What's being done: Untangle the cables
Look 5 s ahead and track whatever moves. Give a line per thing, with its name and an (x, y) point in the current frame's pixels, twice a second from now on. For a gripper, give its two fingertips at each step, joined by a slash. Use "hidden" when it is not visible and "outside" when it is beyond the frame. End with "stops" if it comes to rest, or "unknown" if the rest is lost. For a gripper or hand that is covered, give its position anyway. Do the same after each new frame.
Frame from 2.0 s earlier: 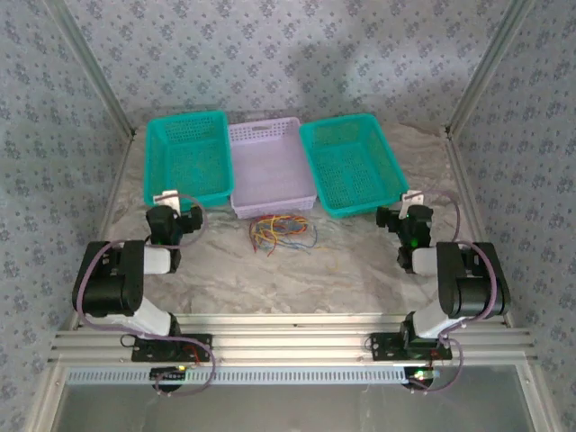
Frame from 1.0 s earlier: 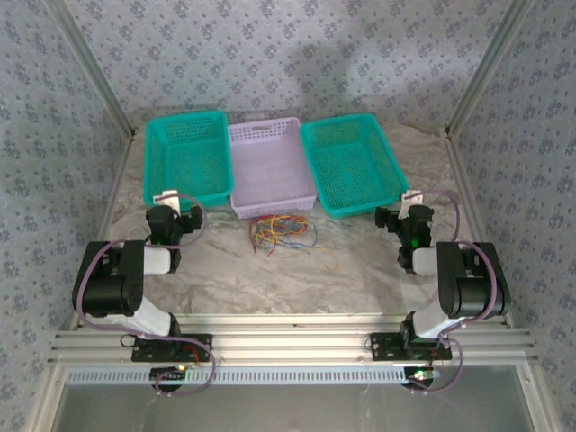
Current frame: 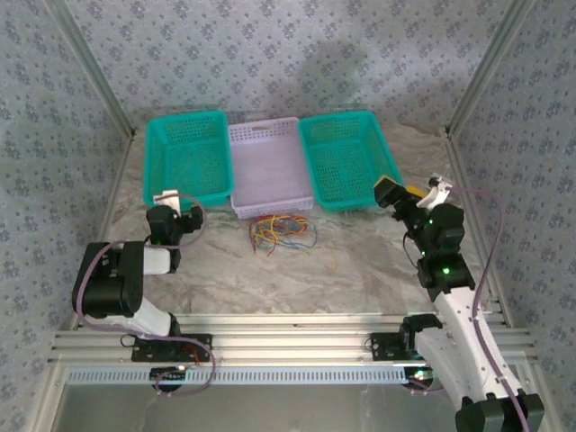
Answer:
robot's left gripper: (162, 209)/(193, 205) (153, 202)/(185, 194) (141, 216)/(165, 192) (184, 226)/(210, 208) (224, 243)/(253, 236) (238, 248)/(266, 241) (248, 248)/(274, 242) (256, 238)/(284, 234) (242, 236)/(270, 230) (244, 244)/(269, 238) (255, 239)/(262, 238)
robot's right gripper: (382, 178)/(406, 188) (340, 202)/(370, 203) (311, 224)/(342, 216) (292, 245)/(315, 235) (302, 237)/(320, 234) (305, 232)/(320, 230) (299, 230)/(314, 228) (304, 229)/(307, 228) (309, 232)/(309, 232) (307, 237)/(307, 237) (310, 237)/(310, 237)

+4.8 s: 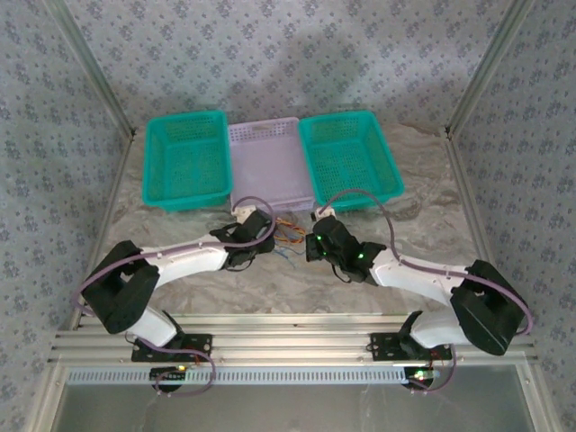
bundle of colored cables: (282, 239) (281, 238) (278, 241) (270, 255) (274, 249) (274, 242) (274, 236) (286, 232) (298, 228) (306, 226) (295, 229)
yellow cable: (281, 233) (281, 231) (280, 233) (272, 248) (275, 240) (275, 234) (276, 229) (289, 225) (303, 222) (311, 221) (300, 226)
robot's left gripper: (251, 240)/(266, 236) (259, 238)/(259, 238) (257, 235)/(257, 235) (255, 243)/(255, 243) (257, 237)/(258, 237) (255, 233)/(255, 233) (245, 230)/(246, 230) (234, 233)/(235, 232) (235, 227)/(236, 227) (239, 223)/(239, 223) (240, 224)/(240, 224)
robot's right gripper: (310, 237)/(310, 237) (316, 235)/(317, 235) (346, 227)/(346, 227) (318, 233)/(332, 231) (289, 256)/(308, 249) (289, 239)/(301, 235) (305, 233)/(308, 232) (327, 223)/(329, 222) (342, 218)/(344, 218) (359, 218)/(362, 218) (354, 230)/(356, 231)

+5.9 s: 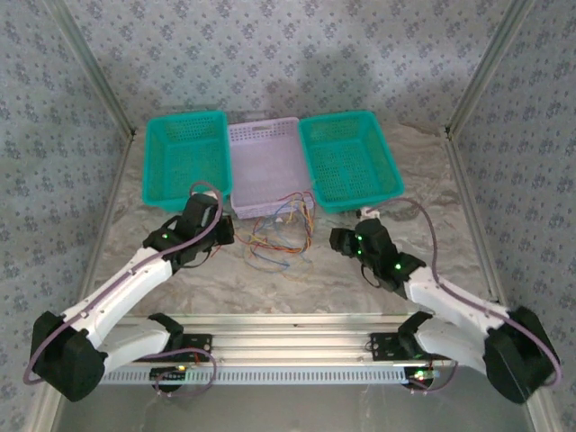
bundle of colored cables: (276, 235) (279, 236) (279, 236) (281, 234) (287, 230) (282, 236) (273, 246) (281, 249) (289, 260) (290, 271) (291, 265)
yellow cable: (281, 236) (284, 237) (284, 237) (286, 234) (292, 228) (288, 234) (281, 244) (286, 251) (289, 263) (288, 272) (292, 265)
robot's left gripper: (228, 226)/(229, 226) (235, 229)/(236, 229) (236, 231)/(236, 231) (236, 232)/(237, 232) (228, 229)/(228, 229) (227, 229)/(228, 229) (225, 230)/(226, 230) (248, 222)/(248, 222) (262, 216)/(262, 217) (265, 212)/(266, 213) (265, 212)/(266, 212)
robot's right gripper: (335, 232)/(353, 234) (312, 225)/(325, 225) (311, 220)/(320, 221) (313, 218)/(313, 218) (335, 216)/(335, 216) (373, 219)/(373, 219) (402, 215)/(403, 216) (335, 222)/(351, 222) (323, 223)/(344, 222) (299, 245)/(316, 235) (289, 260)/(303, 251)

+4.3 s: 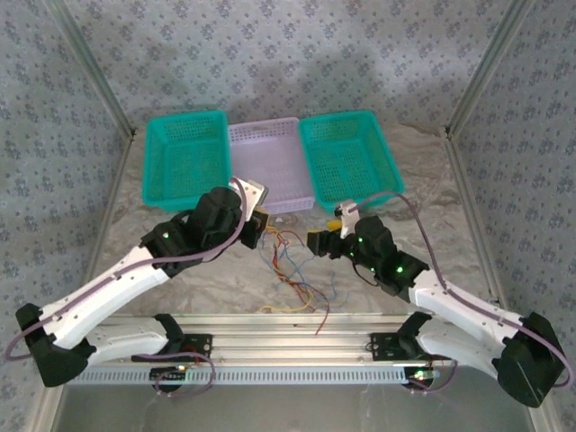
bundle of colored cables: (290, 274) (291, 266) (295, 259) (311, 243) (314, 243) (318, 243) (330, 239) (341, 233) (333, 230) (330, 226) (331, 231)
yellow cable: (285, 274) (292, 268) (296, 260) (313, 247) (317, 246) (321, 245) (334, 240) (344, 232) (335, 227) stops
robot's left gripper: (265, 214)/(265, 214) (265, 212)/(266, 212) (260, 211)/(261, 212) (246, 218)/(247, 218) (231, 222)/(232, 223) (221, 224)/(222, 224) (228, 231)/(243, 232) (258, 229)/(280, 237) (305, 249)/(324, 265) (306, 250)/(324, 265) (317, 257)/(317, 257)
robot's right gripper: (308, 232)/(327, 225) (290, 260)/(306, 248) (310, 237)/(310, 237) (370, 201)/(371, 201) (415, 193)/(415, 193) (430, 196)/(431, 196) (400, 185)/(400, 186) (371, 174)/(372, 174) (352, 167)/(352, 167) (348, 164)/(348, 164) (355, 164)/(355, 164)

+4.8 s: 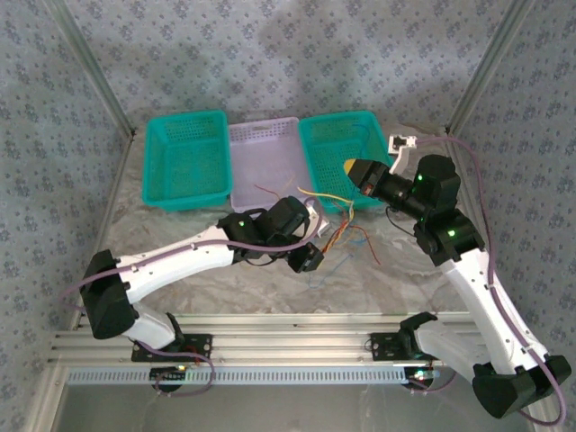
bundle of colored cables: (329, 229) (333, 235) (330, 242) (320, 245) (314, 236) (306, 231) (311, 231) (323, 228) (320, 229) (315, 233) (311, 238)
yellow cable: (331, 225) (340, 224) (338, 225) (321, 227) (318, 215) (311, 209) (317, 209) (326, 208) (322, 210) (318, 215) (315, 220)
robot's left gripper: (313, 253)/(320, 260) (313, 259)/(313, 259) (302, 261)/(302, 261) (298, 265)/(298, 265) (297, 245)/(297, 245) (299, 239)/(299, 239) (295, 235)/(295, 235) (282, 233)/(297, 241) (303, 246)/(317, 255) (300, 241)/(307, 244) (295, 238)/(295, 238)
robot's right gripper: (346, 164)/(347, 164) (374, 168)/(375, 168) (388, 173)/(389, 173) (364, 165)/(382, 171) (314, 228)/(323, 226) (303, 230)/(309, 228) (311, 227)/(312, 227) (325, 223)/(325, 223) (314, 224)/(314, 224) (307, 225)/(307, 225) (313, 226)/(313, 226)

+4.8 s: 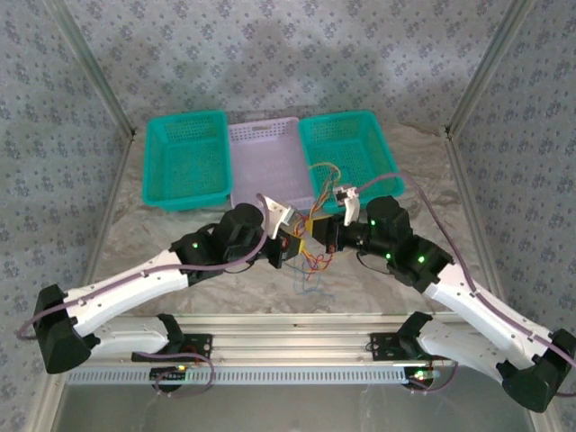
bundle of colored cables: (312, 237) (308, 240) (304, 242) (307, 237) (313, 229) (308, 233) (301, 231) (298, 228) (279, 223) (245, 217) (266, 220)
yellow cable: (316, 219) (313, 223) (310, 225) (310, 221) (316, 210) (313, 213) (311, 215) (335, 210) (373, 198) (411, 185) (386, 137)
robot's left gripper: (301, 241)/(301, 241) (288, 242)/(288, 242) (292, 250)/(292, 250) (292, 246)/(292, 246) (281, 235)/(299, 246) (293, 237)/(293, 237) (285, 229)/(285, 229) (278, 234)/(278, 234) (251, 234)/(251, 234) (222, 229)/(222, 229) (246, 230)/(246, 230)
robot's right gripper: (309, 223)/(309, 223) (335, 216)/(336, 216) (304, 224)/(314, 220) (298, 224)/(298, 224) (300, 222)/(301, 222) (299, 223)/(299, 223) (314, 216)/(315, 216) (350, 205)/(350, 205) (395, 202)/(395, 202) (433, 192)/(433, 192) (413, 128)/(413, 128)

